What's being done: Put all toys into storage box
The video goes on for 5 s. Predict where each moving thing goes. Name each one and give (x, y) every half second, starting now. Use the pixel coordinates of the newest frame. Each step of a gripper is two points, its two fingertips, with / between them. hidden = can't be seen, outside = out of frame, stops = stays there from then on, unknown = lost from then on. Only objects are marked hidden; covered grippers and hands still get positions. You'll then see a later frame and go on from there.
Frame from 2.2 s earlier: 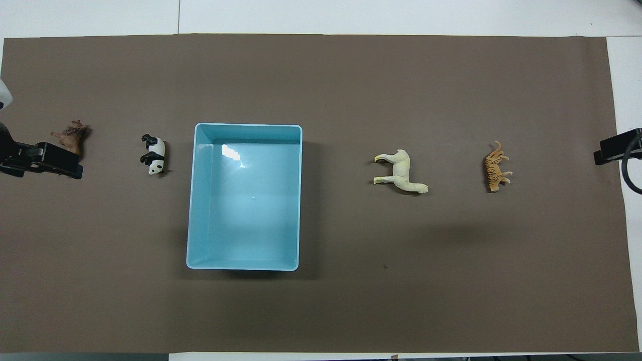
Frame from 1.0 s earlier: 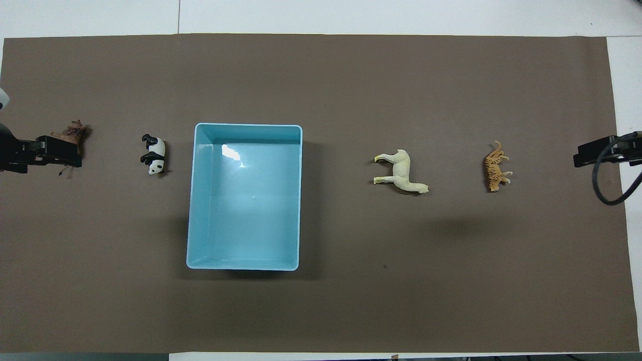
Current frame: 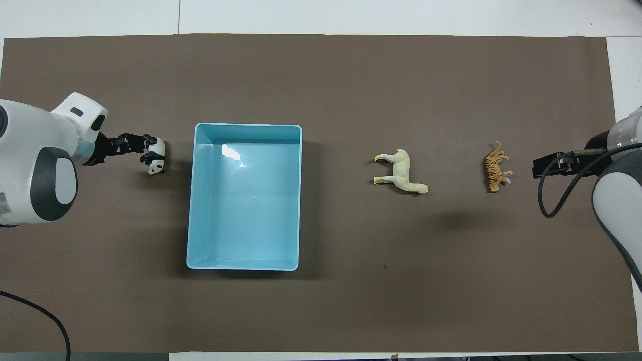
black and white panda toy: (154, 154) (154, 155) (154, 155) (149, 152) (154, 142) (226, 156) (255, 176) (282, 185) (282, 185) hidden hidden
orange tiger toy: (496, 167) (496, 167) (496, 167) (496, 167) (496, 166) (496, 158) (479, 145) (387, 155) (312, 178) hidden (239, 183)
robot's left gripper: (145, 149)/(110, 160) (166, 151)/(132, 161) (169, 155)/(137, 164) (163, 159)/(143, 164) (146, 134)/(123, 144) (237, 159)/(216, 172) (249, 168)/(213, 188) (137, 153)/(96, 164) (71, 148)/(29, 153) (72, 139)/(32, 142) (70, 142)/(32, 143)
robot's right gripper: (569, 167)/(525, 168) (540, 165)/(501, 164) (524, 167)/(487, 165) (511, 168)/(477, 166) (498, 167)/(485, 166) (495, 157)/(482, 157) (482, 140)/(467, 140) (390, 143)/(375, 141) (279, 172)/(264, 169) (266, 178)/(245, 173) (313, 154)/(274, 138)

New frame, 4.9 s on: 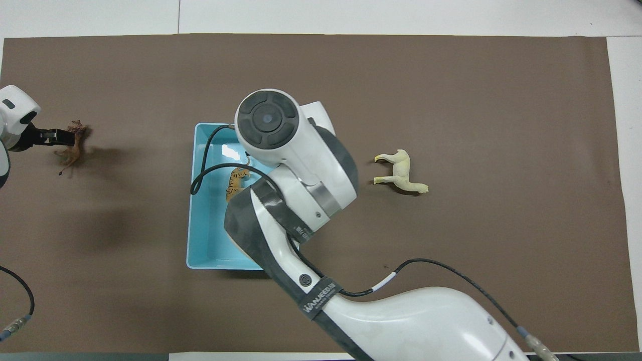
orange tiger toy: (239, 183) (239, 183) (239, 183) (239, 183) (239, 183) (239, 183) (239, 182) (239, 178) hidden (238, 169) (238, 169)
brown lion toy: (71, 145) (71, 145) (71, 145) (69, 140) (87, 136) (139, 146) (250, 197) (256, 219) hidden hidden hidden
cream horse toy: (400, 172) (400, 172) hidden (400, 172) (400, 172) (400, 172) (398, 171) (396, 166) hidden hidden (239, 206)
robot's left gripper: (69, 141)/(30, 142) (77, 148)/(40, 149) (79, 151)/(56, 152) (80, 151)/(67, 152) (98, 134)/(85, 139) (215, 159)/(203, 167) (249, 173)/(222, 192) (149, 143)/(109, 162) (94, 158)/(47, 170) (83, 190)/(32, 196) (91, 190)/(42, 194)
robot's right gripper: (304, 160)/(266, 144) (364, 149)/(323, 142) (403, 155)/(367, 154) (415, 161)/(379, 164) (417, 164)/(383, 169) (408, 163)/(386, 165) (405, 164)/(388, 166) (378, 145)/(357, 146) (268, 178)/(247, 177) (254, 193)/(223, 188) (285, 161)/(244, 149)

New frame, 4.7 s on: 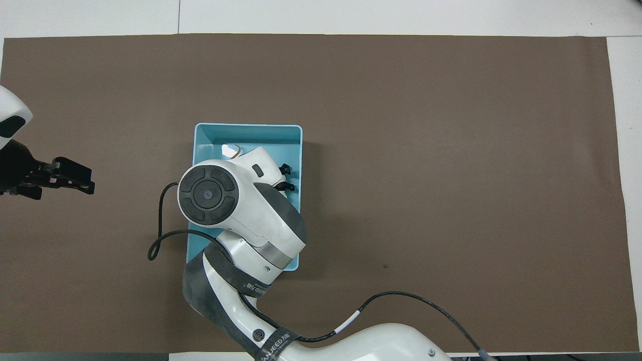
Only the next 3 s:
robot's left gripper: (88, 188)/(38, 194) (91, 190)/(42, 194) (91, 190)/(42, 193) (83, 182)/(32, 184) (80, 183)/(29, 181) (76, 181)/(24, 179) (75, 181)/(23, 179)
robot's right gripper: (259, 192)/(220, 184) (324, 131)/(282, 121) (488, 77)/(443, 82) (571, 93)/(523, 93) (623, 141)/(569, 140) outside/(589, 141) outside/(595, 141)

